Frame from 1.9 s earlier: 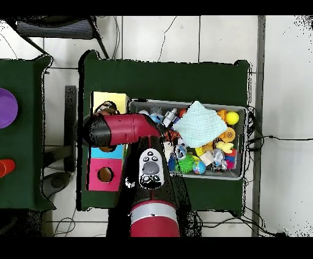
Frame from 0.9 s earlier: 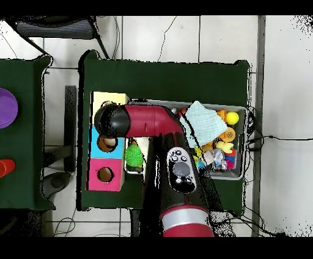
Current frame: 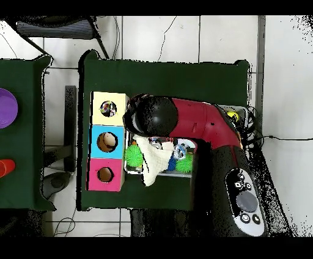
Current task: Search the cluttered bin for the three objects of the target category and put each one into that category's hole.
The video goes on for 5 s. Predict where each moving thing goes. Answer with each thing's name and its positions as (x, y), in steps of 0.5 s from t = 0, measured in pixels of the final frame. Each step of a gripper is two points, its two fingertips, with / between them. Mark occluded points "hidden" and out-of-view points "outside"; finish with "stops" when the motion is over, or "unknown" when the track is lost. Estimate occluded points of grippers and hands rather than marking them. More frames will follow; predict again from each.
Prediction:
white baseball: hidden hidden hidden (143, 117) (143, 117) (143, 117) (143, 117) (142, 118) (140, 122) (140, 125) (139, 126)
gripper: (146, 106)/(150, 112) (150, 105)/(157, 113) (151, 106)/(158, 114) (146, 122)/(153, 129) (145, 132)/(152, 138) (145, 136)/(152, 142) (145, 135)/(151, 141) (150, 131)/(156, 138) (159, 131)/(164, 138) (157, 130)/(163, 138) (153, 132)/(158, 140)

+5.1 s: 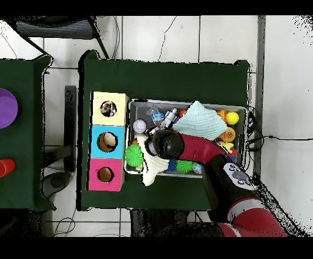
gripper: (151, 133)/(156, 140) (148, 133)/(153, 140) (148, 129)/(153, 136) (150, 131)/(153, 135) (152, 130)/(152, 130) (149, 116)/(149, 116) (147, 106)/(148, 106) (149, 105)/(155, 113) (156, 118)/(161, 126) (156, 128)/(161, 135) (154, 125)/(160, 132)

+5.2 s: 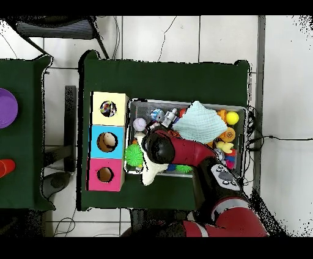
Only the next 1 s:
gripper: (154, 124)/(160, 131) (153, 115)/(158, 122) (150, 122)/(156, 129)

